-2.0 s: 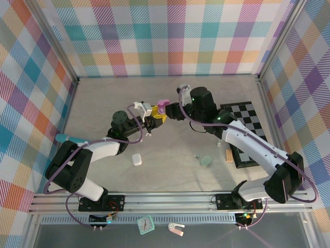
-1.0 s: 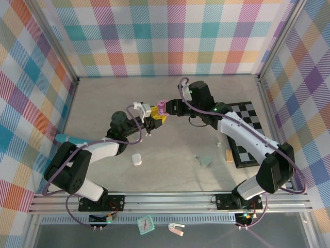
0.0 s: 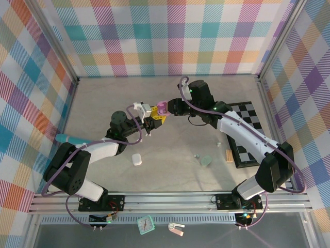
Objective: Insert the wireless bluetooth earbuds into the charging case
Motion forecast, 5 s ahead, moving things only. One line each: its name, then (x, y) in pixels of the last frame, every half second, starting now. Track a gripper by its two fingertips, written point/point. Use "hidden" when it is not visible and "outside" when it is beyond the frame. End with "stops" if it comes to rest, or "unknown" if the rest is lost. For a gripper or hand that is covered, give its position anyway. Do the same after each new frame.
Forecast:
purple earbud case: (163, 108) (163, 108) (163, 109) (163, 111) (163, 112) (162, 110) (162, 109) (161, 109) (166, 110) (175, 114) (182, 115)
robot's left gripper: (162, 111)/(165, 115) (162, 110)/(165, 115) (162, 110)/(165, 115) (162, 112)/(164, 117) (161, 112)/(164, 116) (160, 110)/(163, 115) (160, 109)/(163, 114) (160, 107)/(163, 112) (155, 106)/(164, 122) (149, 115)/(160, 129) (143, 117)/(156, 128)
robot's right gripper: (167, 107)/(169, 107) (164, 108)/(171, 107) (165, 104)/(175, 103) (162, 101)/(173, 101) (168, 104)/(178, 107) (166, 102)/(169, 109) (164, 105)/(166, 112) (163, 106)/(164, 109) (174, 107)/(175, 109) (179, 111)/(181, 114) (183, 111)/(190, 116)

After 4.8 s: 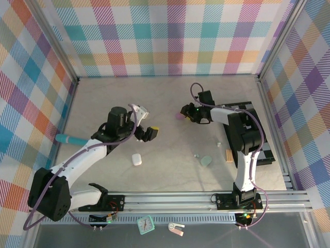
white earbud case: (137, 160) (137, 160) (137, 160) (137, 160) (138, 160) (147, 141) (157, 124) (161, 119) (162, 117) stops
robot's left gripper: (145, 117)/(158, 129) (127, 128)/(145, 130) (121, 148)/(137, 143) (130, 157)/(143, 155) (134, 157)/(142, 156) (142, 139)/(150, 136) (153, 120)/(159, 115) (157, 114)/(162, 108) (157, 115)/(162, 109) (152, 115)/(164, 104) (151, 108)/(165, 117)
robot's right gripper: (181, 113)/(185, 116) (186, 107)/(195, 111) (183, 114)/(194, 118) (183, 115)/(194, 118) (183, 115)/(194, 118) (184, 117)/(194, 118) (172, 123)/(181, 117) (166, 123)/(171, 118) (163, 119)/(165, 117) (164, 120)/(165, 118) (168, 116)/(169, 114)

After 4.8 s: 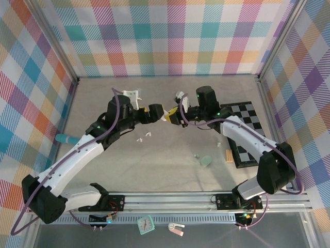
white earbud case: (163, 115) (165, 115) (169, 118) (167, 124) (167, 125) (165, 126) (157, 131) (149, 136) (146, 136) stops
robot's left gripper: (147, 109)/(162, 108) (157, 113)/(167, 129) (167, 122)/(170, 135) (169, 125)/(170, 133) (169, 128)/(169, 131) (168, 130)/(168, 134) (163, 136)/(163, 140) (151, 138)/(152, 142) (148, 138)/(149, 142) stops
robot's right gripper: (167, 117)/(167, 115) (170, 118)/(171, 116) (175, 120)/(175, 118) (174, 126)/(174, 124) (174, 126)/(174, 124) (172, 124)/(173, 113) (177, 111)/(181, 103) (162, 113)/(169, 113) (144, 127)/(150, 129) (139, 134)/(143, 135) (138, 134)/(142, 135)

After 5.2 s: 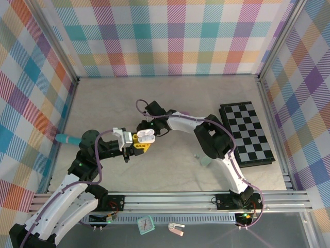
white earbud: hidden hidden hidden hidden hidden hidden hidden (160, 147) (166, 150) (168, 152) (168, 153)
robot's right gripper: (139, 133)/(144, 134) (144, 131)/(150, 131) (141, 128)/(147, 129) (138, 134)/(143, 135) (138, 139)/(143, 139) (137, 138)/(140, 138) (140, 140)/(142, 140) (161, 145)/(163, 144) (163, 148)/(167, 147) (164, 150)/(168, 149) (167, 153)/(171, 152)

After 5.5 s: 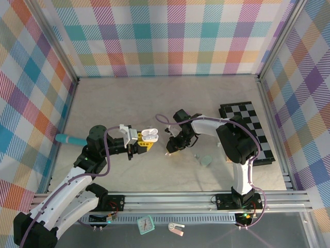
white earbud case: (150, 135) (151, 133) (153, 130) (155, 130) (156, 129) (157, 128) (156, 128) (156, 127) (154, 128) (152, 130) (151, 131)
white earbud: (168, 154) (171, 144) (176, 129) hidden hidden hidden hidden (158, 128) (157, 129) (155, 131) (154, 132)
robot's left gripper: (152, 138)/(152, 142) (152, 136)/(153, 140) (153, 134)/(155, 137) (157, 134)/(158, 136) (158, 133)/(160, 136) (159, 132)/(160, 135) (159, 133)/(161, 135) (159, 132)/(161, 134) (155, 131)/(156, 134) (152, 133)/(154, 136) (153, 134)/(154, 138)
robot's right gripper: (168, 153)/(171, 152) (172, 144)/(174, 143) (179, 129)/(180, 128) (174, 122)/(176, 119) (165, 124)/(166, 122) (159, 128)/(161, 125) (157, 129)/(158, 126) (157, 133)/(159, 126) (175, 109)/(182, 105) (158, 120)/(164, 121) (145, 124)/(150, 123)

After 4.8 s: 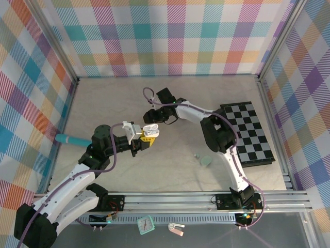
white earbud case: (151, 131) (151, 131) (150, 130) (144, 127) (139, 124) (132, 119) (134, 118) (137, 119) stops
white earbud: (154, 132) (154, 132) (153, 131) (147, 127) (141, 124) (134, 119) (136, 118) (140, 119) stops
robot's left gripper: (153, 134)/(154, 138) (153, 134)/(154, 138) (153, 134)/(154, 138) (149, 133)/(151, 136) (141, 127)/(144, 130) (132, 121)/(135, 123) (135, 121)/(138, 124) (139, 123)/(142, 125) stops
robot's right gripper: (145, 121)/(151, 121) (147, 126)/(150, 126) (149, 129)/(151, 128) (165, 133)/(167, 132) (176, 133)/(177, 132) (179, 139)/(180, 138) (174, 145)/(182, 141) (179, 138)/(185, 139) (178, 142)/(183, 144) (177, 143)/(180, 144) (178, 143)/(180, 143)

